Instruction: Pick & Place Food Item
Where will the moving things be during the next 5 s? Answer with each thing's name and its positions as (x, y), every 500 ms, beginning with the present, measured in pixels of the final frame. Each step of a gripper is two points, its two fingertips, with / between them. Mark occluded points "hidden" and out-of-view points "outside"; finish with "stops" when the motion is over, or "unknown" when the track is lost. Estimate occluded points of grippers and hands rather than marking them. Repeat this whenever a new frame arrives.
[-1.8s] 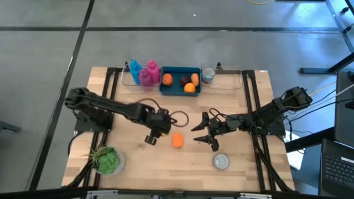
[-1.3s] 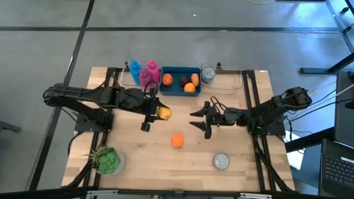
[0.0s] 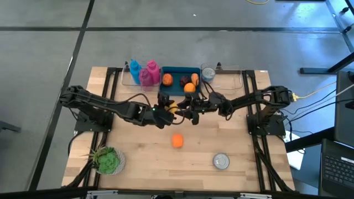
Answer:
yellow lemon: (172, 107) (172, 106) (175, 107) (175, 107) (175, 107) (175, 107) (174, 107) (174, 106) (176, 102) (180, 92) (181, 82)
robot's left gripper: (175, 101)/(174, 107) (175, 100)/(174, 106) (177, 103)/(176, 109) (177, 100)/(176, 106) (177, 102)/(176, 108) (178, 103)/(176, 111) (177, 108)/(175, 119) (165, 114)/(164, 127) (152, 112)/(149, 127) (149, 102)/(149, 115) (150, 97)/(151, 107)
robot's right gripper: (175, 113)/(173, 108) (174, 111)/(172, 106) (174, 111)/(171, 103) (169, 114)/(168, 105) (169, 113)/(168, 105) (169, 113)/(168, 106) (170, 114)/(168, 107) (170, 115)/(168, 107) (171, 112)/(169, 104) (176, 99)/(177, 91) (180, 81)/(183, 72)

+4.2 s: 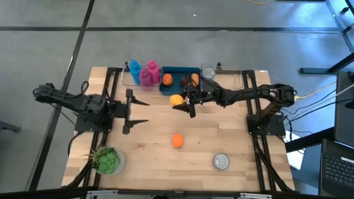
yellow lemon: (176, 100) (182, 86) (180, 80) (178, 75) (177, 72) (176, 78) (174, 83) (173, 84) (174, 84) (176, 86) (178, 88)
robot's left gripper: (150, 106)/(149, 120) (150, 100)/(150, 112) (150, 96)/(151, 106) stops
robot's right gripper: (172, 107)/(171, 99) (177, 94)/(178, 86) (180, 73)/(184, 64) (173, 76)/(176, 69) (174, 78)/(177, 71) (174, 85)/(177, 78) (173, 90)/(175, 83) (173, 90)/(175, 82) stops

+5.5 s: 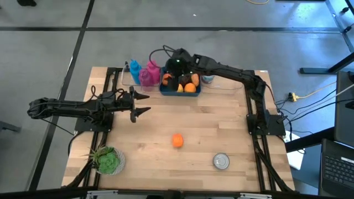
silver tin can: (221, 161) (221, 161) (221, 161) (221, 161) (221, 161) (221, 161) (221, 162) (220, 163) (218, 161) (215, 153) (211, 144)
robot's left gripper: (150, 97)/(151, 107) (150, 97)/(151, 107) (153, 101)/(153, 112) (165, 109)/(163, 120) (169, 112)/(168, 123) (171, 117)/(168, 129) (171, 116)/(169, 128) stops
robot's right gripper: (165, 80)/(167, 71) (179, 83)/(181, 77) (193, 101)/(195, 96) (199, 132)/(198, 127) (211, 145)/(211, 139) (220, 159)/(221, 152) (222, 161)/(223, 154) (224, 162)/(225, 155) (223, 160)/(223, 153) (218, 150)/(219, 143) (212, 140)/(214, 134)

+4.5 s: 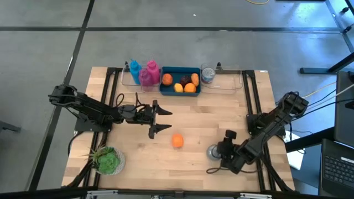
silver tin can: (215, 153) (211, 144) (211, 144) (211, 144) (211, 144) (211, 144) (211, 144) (211, 144) (211, 144) (210, 145) (209, 147)
robot's right gripper: (218, 150)/(219, 143) (212, 140)/(214, 134) (215, 138)/(217, 131) (215, 138)/(218, 128) (214, 138)/(215, 130) (212, 135)/(214, 128) (209, 139)/(210, 131) (209, 142)/(210, 135) (209, 141)/(210, 134) (209, 140)/(210, 137) (210, 140)/(210, 140)

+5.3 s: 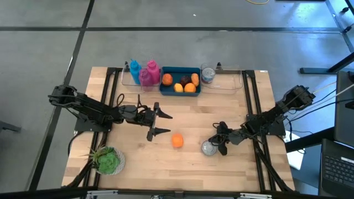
silver tin can: (209, 148) (209, 146) (208, 145) (208, 142) (207, 133) (206, 122) (210, 106) (211, 92) (211, 79) (211, 71) (209, 70)
robot's right gripper: (210, 140)/(210, 140) (209, 139)/(209, 139) (208, 137)/(208, 137) (207, 135)/(207, 135) (207, 125)/(207, 125) (206, 116)/(206, 116) (211, 100)/(211, 100) (218, 82)/(218, 82) (217, 69)/(217, 69) (215, 65)/(215, 65) (213, 64)/(213, 64)

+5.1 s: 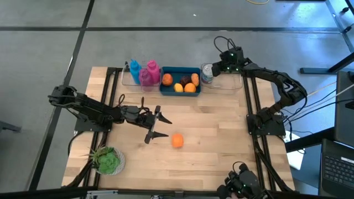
robot's left gripper: (172, 125)/(168, 137) (172, 125)/(168, 137) (172, 125)/(168, 137) (172, 124)/(168, 135) (172, 115)/(171, 127) (168, 107)/(168, 119) (162, 105)/(163, 117) (163, 111)/(163, 122) (162, 128)/(160, 136) (164, 144)/(161, 153) (168, 145)/(165, 154)
robot's right gripper: (213, 64)/(213, 64) (213, 64)/(214, 64) (212, 65)/(215, 63) (212, 64)/(216, 61) (212, 61)/(216, 59) (207, 73)/(210, 69) (199, 106)/(200, 101) (193, 123)/(193, 118) (188, 138)/(188, 133) (182, 146)/(182, 140) (182, 145)/(183, 140)

